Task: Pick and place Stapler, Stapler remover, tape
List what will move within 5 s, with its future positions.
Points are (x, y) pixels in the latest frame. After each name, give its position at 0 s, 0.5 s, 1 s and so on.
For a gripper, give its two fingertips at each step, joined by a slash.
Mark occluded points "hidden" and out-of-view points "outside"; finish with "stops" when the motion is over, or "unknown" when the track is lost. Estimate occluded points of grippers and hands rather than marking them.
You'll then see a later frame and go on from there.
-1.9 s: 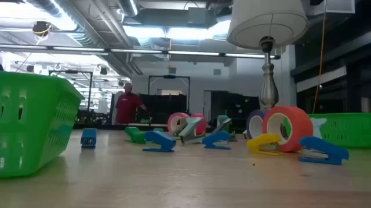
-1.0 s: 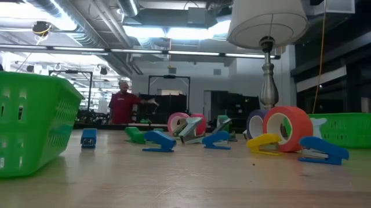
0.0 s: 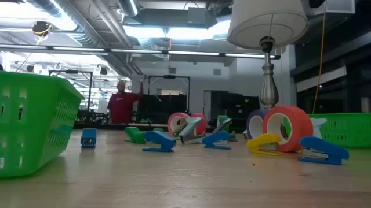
purple tape roll: (261, 126) (261, 126) (261, 126) (261, 126) (261, 126) (261, 126) (260, 126) (258, 126) (254, 126) stops
red tape roll: (288, 129) (288, 129) (288, 129) (288, 129) (288, 129) (288, 129) (288, 129) (298, 129) (323, 130) (343, 131) (337, 131)
robot's right gripper: outside outside (236, 24)/(234, 27) (237, 43)/(233, 50) (244, 64)/(242, 77) (264, 81)/(274, 93) (260, 100)/(267, 108) (257, 112)/(266, 120) (251, 113)/(260, 120) (244, 95)/(250, 103) (247, 101)/(258, 108)

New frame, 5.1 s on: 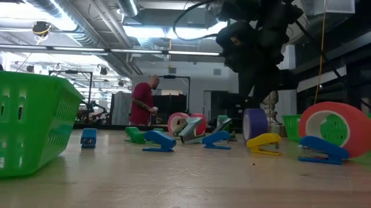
purple tape roll: (256, 126) (259, 126) (259, 126) (256, 127) (269, 92) (304, 77) (300, 86) (308, 106) hidden hidden hidden
robot's right gripper: (242, 101)/(252, 108) (242, 96)/(256, 105) (242, 109)/(272, 122) (246, 117)/(261, 123) (268, 80)/(273, 84) (308, 69)/(302, 70) (303, 81)/(297, 81) (317, 102)/(309, 102) (317, 117)/(309, 115) (316, 119)/(306, 117) (315, 116)/(305, 113)

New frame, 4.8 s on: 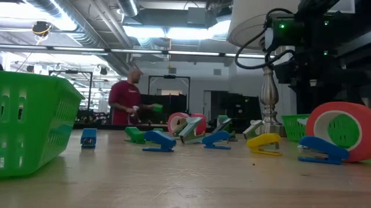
red tape roll: (342, 132) (342, 132) (342, 132) (342, 132) (342, 132) (342, 131) (339, 130) (335, 93) (328, 83) (329, 101) (321, 118)
robot's right gripper: (315, 119)/(305, 116) (302, 100)/(295, 99) (263, 59)/(267, 67) (274, 72)/(284, 83) (313, 93)/(327, 103) (339, 113)/(353, 120) (330, 117)/(336, 121) (331, 80)/(329, 86) (329, 74)/(324, 77) (332, 97)/(324, 97) (326, 118)/(317, 117)

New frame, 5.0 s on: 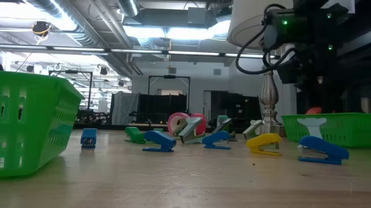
beige staple remover: (255, 130) (255, 130) (255, 130) (255, 130) (255, 130) (255, 130) (256, 130) (258, 130) (263, 119) (271, 92) (336, 52)
robot's right gripper: (326, 118)/(317, 117) (328, 119)/(317, 116) (318, 100)/(309, 98) (272, 86)/(269, 87) (262, 106)/(257, 104) (264, 121)/(255, 115) (261, 127)/(255, 123) (256, 123)/(256, 123) (251, 113)/(251, 113) (266, 87)/(266, 87) outside

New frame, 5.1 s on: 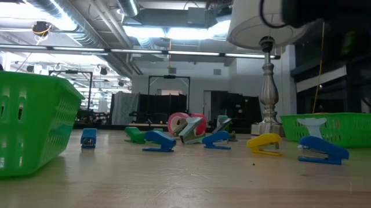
robot's right gripper: outside outside outside outside outside outside (356, 75)/(353, 79) (286, 58)/(280, 65) (241, 46)/(239, 51) (232, 27)/(233, 35) (228, 32)/(228, 39)

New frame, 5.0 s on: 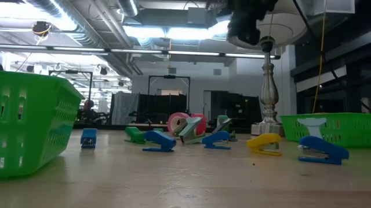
robot's right gripper: (228, 32)/(228, 39) (252, 63)/(252, 74) (258, 25)/(255, 42) (262, 46)/(264, 68) (272, 76)/(281, 97) (305, 80)/(310, 101) (341, 96)/(342, 109) (324, 103)/(324, 112) (323, 106)/(323, 113) (322, 120)/(320, 125) (320, 127)/(318, 130)

